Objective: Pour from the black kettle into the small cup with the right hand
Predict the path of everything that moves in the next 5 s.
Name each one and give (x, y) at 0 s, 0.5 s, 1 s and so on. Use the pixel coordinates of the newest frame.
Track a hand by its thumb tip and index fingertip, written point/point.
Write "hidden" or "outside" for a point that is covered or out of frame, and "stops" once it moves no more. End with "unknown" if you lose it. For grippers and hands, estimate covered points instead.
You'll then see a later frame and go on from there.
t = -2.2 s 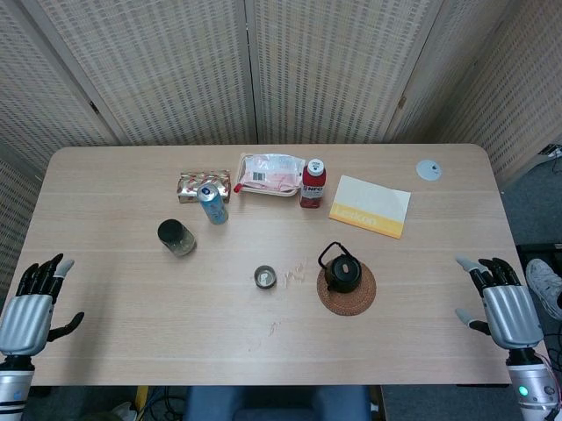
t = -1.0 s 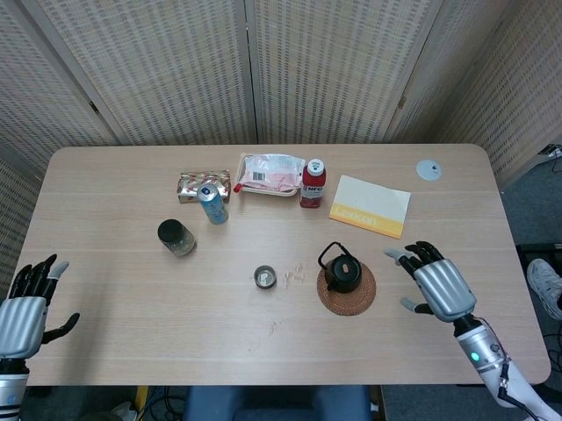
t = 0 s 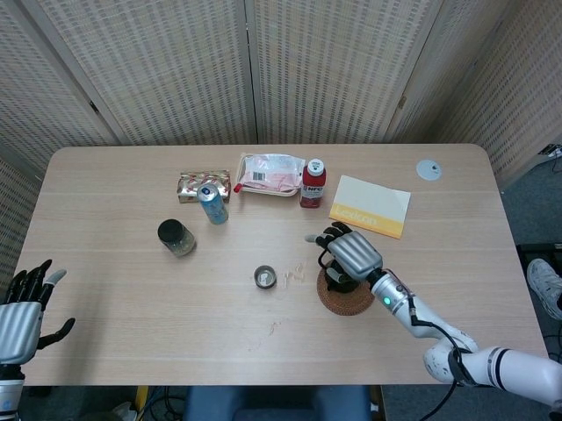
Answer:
right robot hand: (328, 270)/(306, 238) (318, 271)/(295, 240) (320, 274)/(299, 246) (324, 272)/(305, 244) (332, 279)/(311, 251) (351, 295)/(329, 265) (359, 297)/(346, 271) (365, 299)/(354, 284) (370, 310)/(359, 289) (356, 313)/(358, 290) (357, 310)/(360, 289)

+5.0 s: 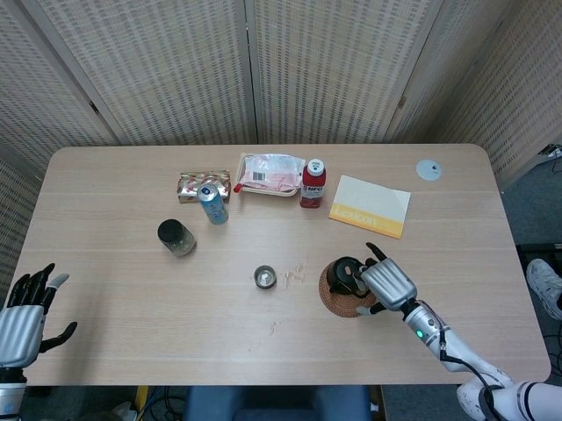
right robot hand: (357, 310)/(360, 289) (355, 309)/(359, 289) (355, 313)/(359, 291) (359, 317)/(361, 295) (364, 322)/(365, 301) (363, 319)/(364, 300) (352, 306)/(358, 291) (341, 293)/(355, 279) (337, 282)/(355, 273) (336, 271)/(355, 271) (334, 264)/(350, 268)

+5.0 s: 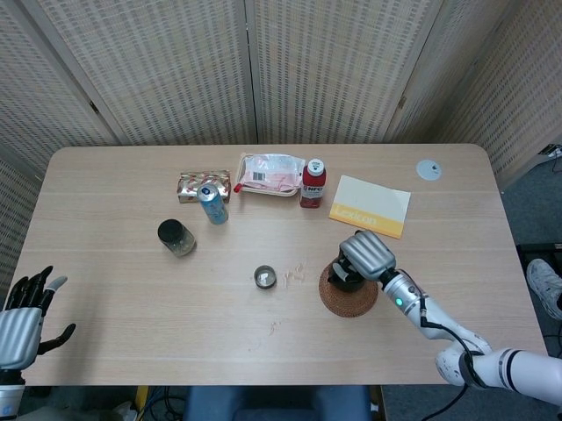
black kettle: (348, 272) (328, 264) (307, 258) (292, 253) (281, 249) (280, 245) (277, 244) stops
left robot hand: (74, 325)/(67, 277) (71, 326)/(62, 279) (66, 327)/(56, 281) (61, 330)/(50, 283) (58, 333)/(45, 286) (56, 335)/(42, 288) (54, 336)/(39, 290) (52, 338)/(37, 292) stops
right robot hand: (334, 264)/(350, 268) (312, 261)/(325, 262) (289, 258)/(299, 257) (273, 257)/(282, 254) (264, 256)/(269, 252) (265, 252)/(262, 255) (265, 251)/(261, 256) (264, 251)/(259, 258) stops

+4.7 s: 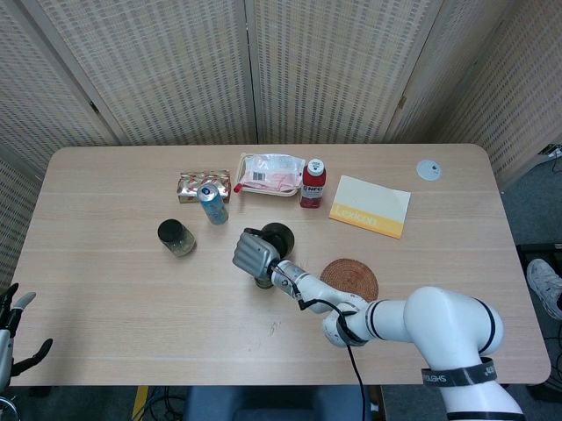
black kettle: (275, 242) (273, 242) (273, 242) (273, 242) (275, 243) (284, 246) (307, 254) (336, 266) (349, 277) (350, 285) (352, 282)
left robot hand: (51, 339)/(35, 294) (50, 340)/(34, 294) (50, 340)/(34, 294) (50, 340)/(33, 294) (50, 339)/(33, 293) (55, 336)/(41, 289) (72, 330)/(62, 283) (85, 329)/(77, 282) stops
right robot hand: (263, 251)/(258, 259) (263, 252)/(257, 261) (263, 252)/(258, 262) (263, 253)/(258, 263) (264, 253)/(259, 262) (268, 255)/(265, 258) (288, 254)/(297, 253) (321, 260)/(334, 260) (333, 271)/(347, 271) (335, 281)/(350, 278) (338, 280)/(351, 278)

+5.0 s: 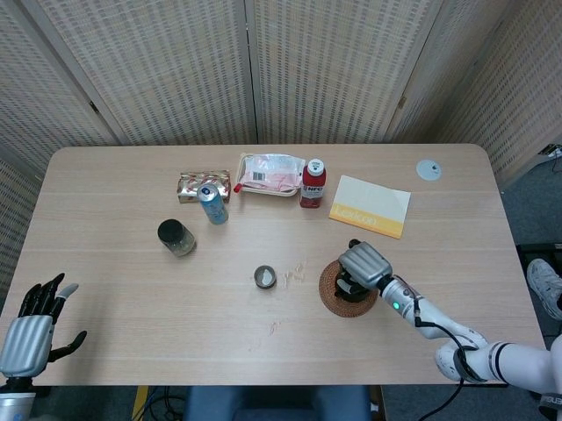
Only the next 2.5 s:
right robot hand: (338, 280)/(351, 278) (336, 296)/(349, 279) (336, 299)/(347, 281) (335, 300)/(343, 282) (334, 298)/(326, 259) (348, 283)/(331, 238)

